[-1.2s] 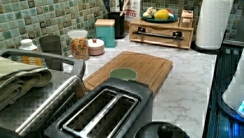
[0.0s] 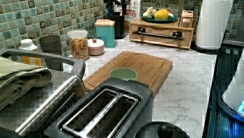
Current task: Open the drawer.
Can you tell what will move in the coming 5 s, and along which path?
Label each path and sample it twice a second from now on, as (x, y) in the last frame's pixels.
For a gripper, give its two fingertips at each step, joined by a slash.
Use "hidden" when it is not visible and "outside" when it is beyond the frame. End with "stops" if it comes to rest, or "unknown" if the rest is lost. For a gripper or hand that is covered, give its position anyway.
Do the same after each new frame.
wooden drawer with black handle: (161, 34) (161, 34) (161, 34) (161, 34) (161, 34) (161, 34) (161, 34) (161, 34) (161, 34) (158, 35) (155, 39)
black robot gripper: (118, 16)/(125, 14) (129, 25)/(135, 20) (144, 26)/(149, 20) (147, 30)/(152, 24) (151, 35)/(154, 29) (154, 40)/(156, 33) (154, 45)/(157, 37) (153, 47)/(156, 39) (151, 47)/(154, 39) (146, 50)/(148, 45) (139, 57)/(141, 52)

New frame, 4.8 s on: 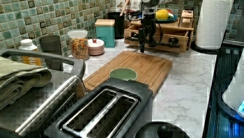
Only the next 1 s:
wooden drawer with black handle: (157, 37) (153, 40) (152, 41)
black robot gripper: (142, 53)/(144, 48) (138, 59)/(140, 55) (138, 62)/(139, 58)

